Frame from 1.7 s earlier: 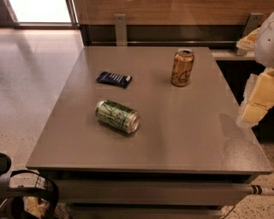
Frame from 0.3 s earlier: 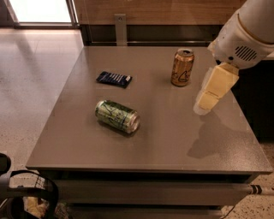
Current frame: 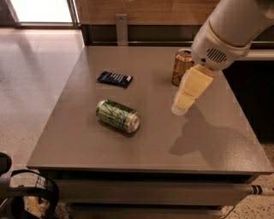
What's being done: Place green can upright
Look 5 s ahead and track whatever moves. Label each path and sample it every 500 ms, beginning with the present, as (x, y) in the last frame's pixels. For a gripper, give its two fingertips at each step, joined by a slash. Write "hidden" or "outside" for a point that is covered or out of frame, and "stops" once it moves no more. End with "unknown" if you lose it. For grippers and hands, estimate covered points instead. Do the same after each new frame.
robot gripper: (178, 112)/(194, 51) (148, 114)/(168, 55) (129, 116)/(153, 59) (121, 118)/(146, 62) (119, 118)/(146, 63) (110, 123)/(142, 73) (103, 128)/(140, 81) (98, 133)/(139, 89) (99, 134)/(137, 94) (102, 133)/(134, 99) (105, 131)/(130, 103)

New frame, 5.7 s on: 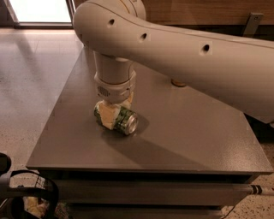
green can: (116, 118) (118, 104) (121, 87) (121, 82) (118, 84) (114, 90) (111, 93) (110, 93) (111, 94) stops
robot gripper: (109, 128)/(125, 107) (111, 115)/(127, 94) (116, 98)/(128, 79) (115, 93)/(126, 74) (113, 96)/(122, 75) (109, 102)/(118, 80) (107, 106)/(115, 83) (105, 105)/(113, 84) (105, 105)/(114, 86) (105, 105)/(115, 88) (104, 106)/(114, 88)

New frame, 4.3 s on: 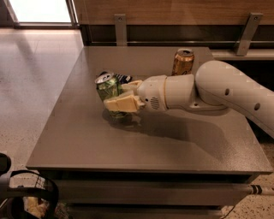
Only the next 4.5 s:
green can: (112, 95) (111, 96) (110, 96) (108, 96) (103, 95) (108, 97) (115, 100) stops
robot gripper: (106, 105)/(116, 88) (104, 106)/(115, 88) (103, 106)/(114, 89) (101, 107)/(112, 88) (96, 105)/(107, 87) (101, 107)/(112, 89) (107, 109)/(119, 92) stops

